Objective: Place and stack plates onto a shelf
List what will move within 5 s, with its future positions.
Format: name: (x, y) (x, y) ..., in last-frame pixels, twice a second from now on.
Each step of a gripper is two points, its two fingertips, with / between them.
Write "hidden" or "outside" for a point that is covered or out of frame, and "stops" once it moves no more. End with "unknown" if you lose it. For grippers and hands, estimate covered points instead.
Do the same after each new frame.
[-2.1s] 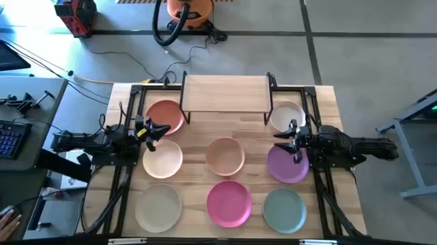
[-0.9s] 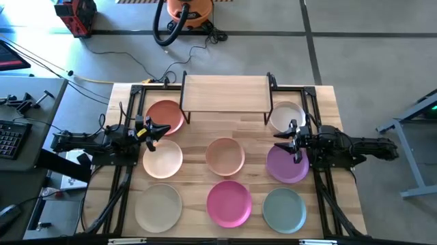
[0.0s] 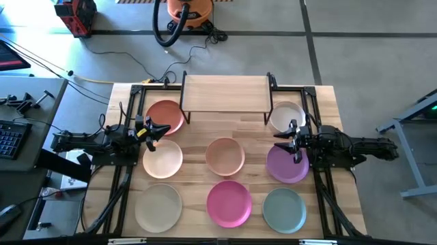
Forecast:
robot's left gripper: (171, 127)/(171, 128) (171, 127)/(171, 128) (171, 126)/(171, 127) (171, 126)/(171, 127) (169, 123)/(169, 123) (158, 110)/(157, 111) (156, 99)/(156, 100) (160, 101)/(160, 102) (164, 108)/(164, 108) (169, 112)/(170, 113) (169, 113)/(170, 113)
robot's right gripper: (274, 144)/(274, 137) (274, 144)/(274, 137) (274, 144)/(274, 137) (274, 143)/(273, 137) (275, 141)/(274, 135) (286, 125)/(285, 119) (272, 124)/(273, 121) (259, 149)/(264, 148) (262, 164)/(268, 162) (264, 169)/(271, 167) (265, 170)/(272, 168)

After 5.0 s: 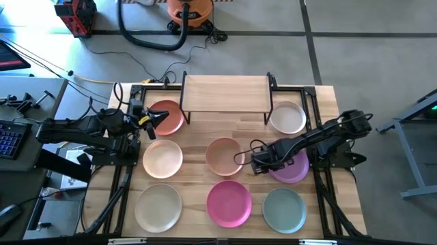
purple plate: (287, 163) (288, 163) (285, 163) (274, 162) (255, 152) (236, 115) (236, 91) (244, 91) (248, 91) stops
robot's right gripper: (265, 170)/(272, 168) (268, 170)/(269, 169) (266, 169)/(266, 169) (261, 168)/(261, 168) (245, 159)/(245, 159) (234, 129)/(234, 129) (242, 108)/(242, 108) (248, 105)/(248, 105) (248, 104)/(248, 104) (248, 107)/(248, 107) (248, 108)/(248, 108)

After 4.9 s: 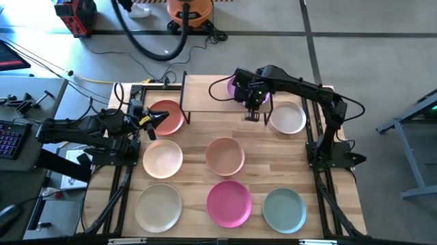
robot's left gripper: (169, 113)/(170, 114) (169, 113)/(170, 114) (169, 113)/(170, 114) (170, 113)/(170, 114) (165, 114)/(166, 115) (162, 124)/(163, 125) (167, 128)/(167, 129) (170, 130)/(170, 131) (160, 136)/(160, 136) (159, 135)/(160, 135) (165, 139)/(166, 140)
robot's right gripper: (248, 108)/(248, 108) (248, 109)/(248, 109) (247, 110)/(248, 109) (248, 110)/(248, 107) (241, 105)/(241, 102) (238, 114)/(239, 110) (237, 121)/(238, 116) stops

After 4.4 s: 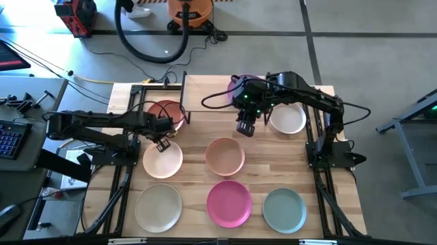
coral red plate: (165, 117) (165, 117) (165, 117) (165, 117) (165, 117) (165, 117) (165, 117) (165, 117) (165, 117) (162, 116) (157, 112)

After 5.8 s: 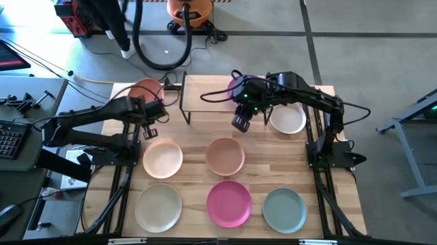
coral red plate: (146, 97) (152, 81) (166, 75) (185, 76) (199, 83) (203, 84) (203, 83) (202, 83) (203, 84) (217, 75) (237, 69)
robot's left gripper: (150, 118)/(150, 118) (154, 104)/(154, 104) (162, 97)/(162, 97) (174, 97)/(174, 97) (186, 101)/(186, 101) (188, 99)/(188, 99) (188, 99)/(188, 99) (189, 98)/(188, 100) (188, 94)/(186, 99) (186, 92)/(186, 97) (187, 95)/(188, 101)
robot's right gripper: (235, 113)/(237, 110) (231, 108)/(234, 104) (233, 97)/(238, 91) (228, 71)/(235, 67) (225, 74)/(231, 71) (222, 82)/(228, 78) (224, 82)/(225, 80) (225, 80)/(225, 80) (226, 77)/(226, 77) (238, 66)/(238, 66) (257, 59)/(257, 59)

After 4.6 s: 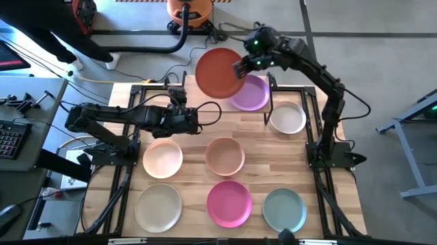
coral red plate: (221, 73) (241, 68) (244, 74) (244, 77) (245, 82) (249, 87) (252, 86) (249, 87) (248, 88) stops
robot's left gripper: (186, 92)/(186, 97) (188, 97)/(190, 103) (189, 101)/(191, 106) (190, 101)/(192, 107) (188, 98)/(190, 103) (186, 95)/(189, 100) (186, 94)/(189, 100) (186, 94)/(189, 99) (186, 94)/(189, 99) (186, 94)/(189, 99) (184, 115)/(187, 120)
robot's right gripper: (242, 63)/(242, 63) (260, 59)/(260, 59) (264, 66)/(264, 66) (260, 69)/(260, 69) (257, 72)/(257, 72) (268, 79)/(268, 79) (268, 79)/(268, 79) (265, 79)/(265, 79) (263, 78)/(264, 78) (262, 77)/(265, 75) (264, 86)/(267, 85)

